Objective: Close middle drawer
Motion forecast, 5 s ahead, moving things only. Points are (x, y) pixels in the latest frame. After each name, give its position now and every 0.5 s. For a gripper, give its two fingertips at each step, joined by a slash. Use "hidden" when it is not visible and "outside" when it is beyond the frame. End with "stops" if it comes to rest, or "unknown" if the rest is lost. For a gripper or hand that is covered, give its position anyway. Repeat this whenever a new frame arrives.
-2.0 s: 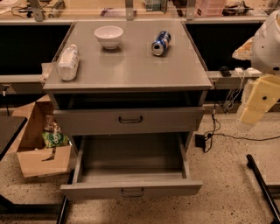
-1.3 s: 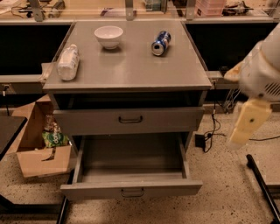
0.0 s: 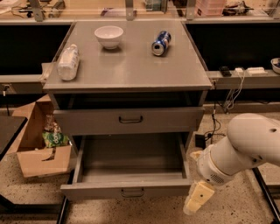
robot gripper with yellow fingers: (191, 155)/(187, 212) (188, 160)/(185, 216) (183, 177)/(180, 216) (177, 195)/(174, 214) (170, 201)/(169, 210) (165, 205)/(165, 208) (165, 205)/(165, 208) (165, 200)/(164, 214) (168, 191)/(165, 222) (169, 190)/(165, 220) (168, 191)/(167, 202)

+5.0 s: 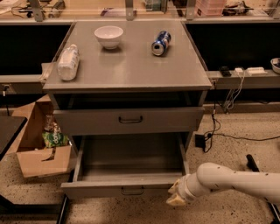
gray drawer with black handle: (132, 165) (131, 163) (132, 162) (132, 162) (132, 162) (132, 162) (132, 161) (132, 159) (132, 158) (132, 156) (131, 152)
robot gripper with yellow fingers: (168, 191)/(167, 202) (169, 190)/(169, 193) (168, 189)/(168, 192) (166, 189)/(166, 192) (164, 190)/(164, 193) (162, 188)/(162, 190) (163, 186)/(163, 188) (164, 184)/(163, 186) (164, 182)/(164, 183) (164, 179)/(164, 181) (164, 174)/(164, 175)

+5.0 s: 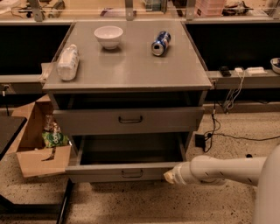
gray drawer with black handle: (131, 152) (132, 150) (131, 147) (131, 145) (131, 144) (131, 143) (131, 143) (131, 142) stops
robot gripper with yellow fingers: (164, 174)/(164, 175) (164, 170)/(164, 171) (164, 167)/(164, 168) (165, 163)/(164, 165) (165, 162)/(164, 163) (165, 160)/(165, 162) (165, 160)/(165, 161) (163, 159)/(163, 161) (164, 159)/(164, 161) (164, 158)/(164, 160) (161, 157)/(161, 159)

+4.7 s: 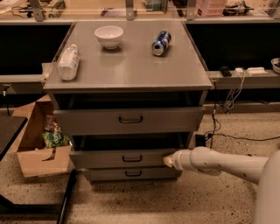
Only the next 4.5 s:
robot gripper with yellow fingers: (164, 157)/(164, 159) (160, 157)/(160, 159) (159, 157)/(158, 159) (158, 157)/(157, 159) (157, 157)/(157, 159) (158, 157)/(157, 158) stops

